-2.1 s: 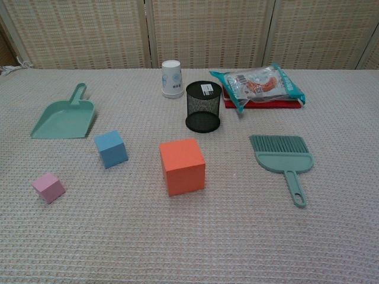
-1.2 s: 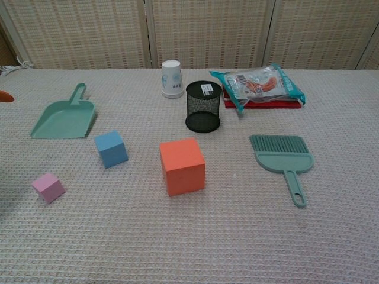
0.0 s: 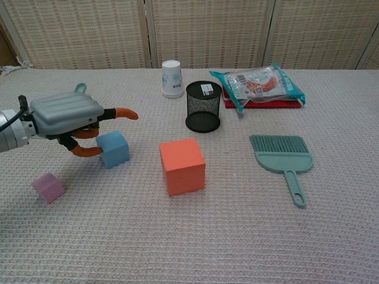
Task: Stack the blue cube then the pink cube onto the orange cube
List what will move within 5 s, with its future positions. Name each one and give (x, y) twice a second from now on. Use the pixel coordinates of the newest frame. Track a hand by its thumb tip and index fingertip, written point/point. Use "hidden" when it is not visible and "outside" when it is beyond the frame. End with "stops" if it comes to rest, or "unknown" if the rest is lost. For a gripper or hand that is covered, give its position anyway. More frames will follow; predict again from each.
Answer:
blue cube: (113, 149) (116, 147) (114, 147) (111, 138) (112, 129) (134, 132) (171, 142) (181, 141) (181, 142) (183, 143) (186, 143)
robot hand with orange fingertips: (102, 150)/(137, 118) (106, 147)/(136, 127) (101, 154)/(126, 137) (99, 145)/(122, 129) (99, 135)/(125, 120) (119, 137)/(149, 123) (155, 147)/(188, 137) (166, 145)/(197, 135) (167, 146)/(197, 137) (169, 146)/(200, 138) (172, 143)/(212, 130)

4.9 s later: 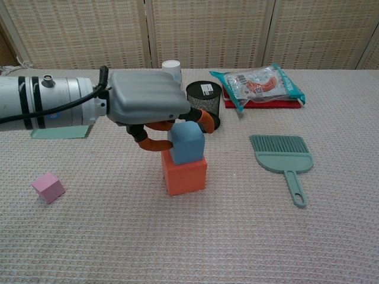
pink cube: (49, 188) (49, 188) (49, 188) (49, 188) (49, 188) (49, 182) (50, 165) (75, 133) (114, 110) (145, 109) (169, 113)
robot hand with orange fingertips: (172, 144)/(211, 133) (171, 138)/(217, 120) (132, 136)/(180, 114) (46, 193)/(98, 162) (36, 197)/(77, 173) (37, 190)/(66, 175) (40, 172)/(62, 159) (66, 139)/(85, 128) (106, 114)/(124, 105) (137, 113)/(156, 105) (160, 117)/(181, 110)

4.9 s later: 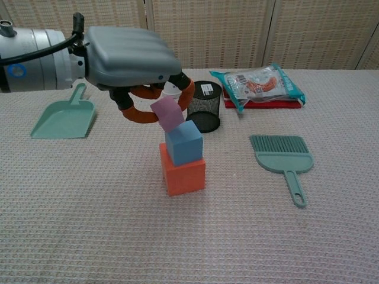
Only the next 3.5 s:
pink cube: (168, 114) (176, 113) (187, 118) (186, 121) stops
robot hand with orange fingertips: (159, 117)/(179, 110) (167, 117)/(189, 112) (178, 122)/(200, 117) (177, 125)/(199, 120) (175, 128)/(202, 121) (174, 128)/(209, 117) (164, 118)/(204, 103) (150, 108)/(194, 88)

